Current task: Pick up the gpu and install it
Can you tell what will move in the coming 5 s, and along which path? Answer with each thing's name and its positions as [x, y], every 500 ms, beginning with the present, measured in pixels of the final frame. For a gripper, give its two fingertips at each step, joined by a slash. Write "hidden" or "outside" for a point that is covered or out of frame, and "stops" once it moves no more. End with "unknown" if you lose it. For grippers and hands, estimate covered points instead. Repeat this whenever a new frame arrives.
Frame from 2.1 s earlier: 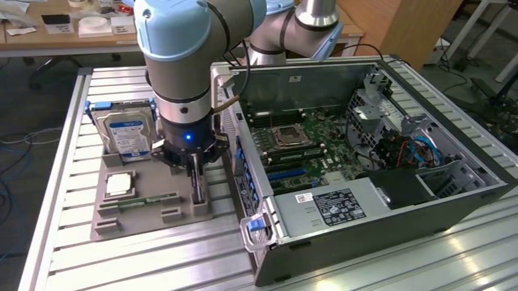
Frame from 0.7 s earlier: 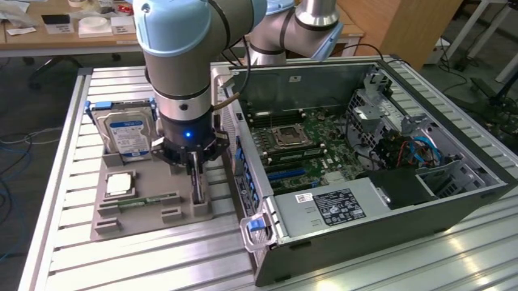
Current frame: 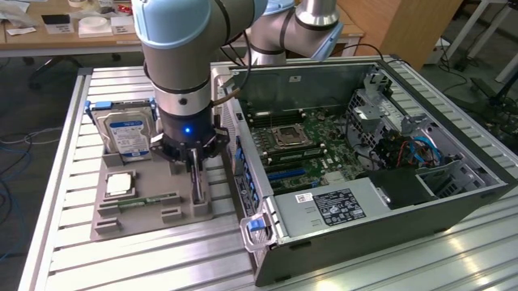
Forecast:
slim graphics card: [195, 167] [195, 164] [194, 162] [194, 160] [194, 157] [193, 154] [193, 151] [193, 148] [192, 144] [192, 141] [191, 136]
gripper: [199, 167]/[190, 168] [199, 165]/[190, 166] [198, 163]/[189, 164] [198, 161]/[189, 161] [198, 158]/[189, 159] [198, 155]/[188, 156] [197, 152]/[188, 153] [197, 148]/[187, 149] [197, 145]/[187, 145] [196, 141]/[186, 141] [196, 136]/[186, 137]

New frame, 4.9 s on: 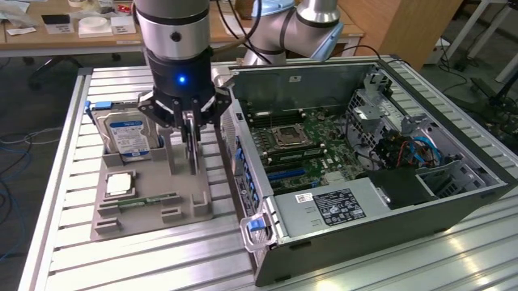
slim graphics card: [191, 137] [190, 133] [190, 129] [189, 126] [189, 125] [189, 121] [189, 115] [188, 110] [188, 104] [188, 101] [187, 99]
gripper: [196, 137]/[186, 138] [196, 133]/[185, 134] [195, 129]/[185, 130] [195, 127]/[185, 128] [195, 127]/[185, 128] [195, 122]/[184, 123] [194, 117]/[183, 118] [194, 112]/[183, 113] [194, 107]/[182, 108] [193, 103]/[182, 103] [193, 99]/[181, 100]

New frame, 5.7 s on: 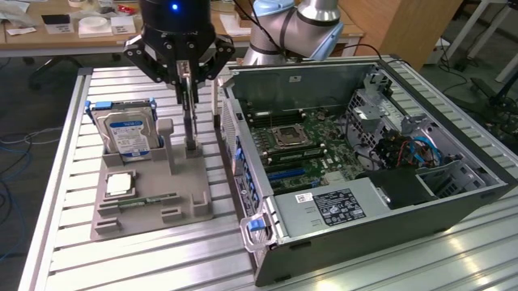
slim graphics card: [187, 95] [191, 94] [198, 94] [206, 93] [215, 93] [224, 92] [234, 92] [245, 91] [255, 90] [265, 90] [277, 89]
gripper: [193, 99]/[182, 100] [197, 99]/[186, 99] [204, 98]/[192, 98] [211, 97]/[200, 97] [219, 95]/[208, 96] [228, 94]/[217, 94] [237, 93]/[226, 93] [247, 92]/[237, 92] [257, 91]/[247, 91] [267, 90]/[257, 90] [278, 89]/[269, 89]

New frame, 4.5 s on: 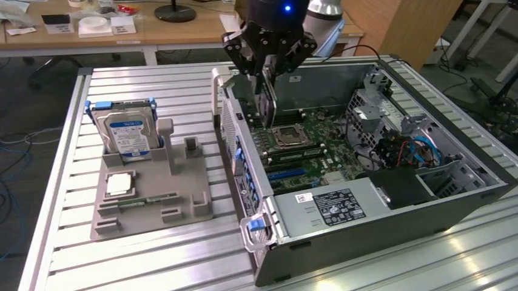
slim graphics card: [265, 90] [277, 89] [288, 89] [297, 88] [303, 87] [303, 87] [306, 87] [313, 87] [319, 86] [326, 86] [332, 86]
gripper: [267, 90]/[257, 90] [278, 89]/[269, 89] [289, 88]/[280, 88] [298, 87]/[289, 87] [302, 87]/[292, 87] [302, 87]/[293, 87] [304, 86]/[294, 87] [309, 86]/[300, 86] [318, 85]/[309, 85] [327, 84]/[318, 85] [336, 83]/[327, 84]

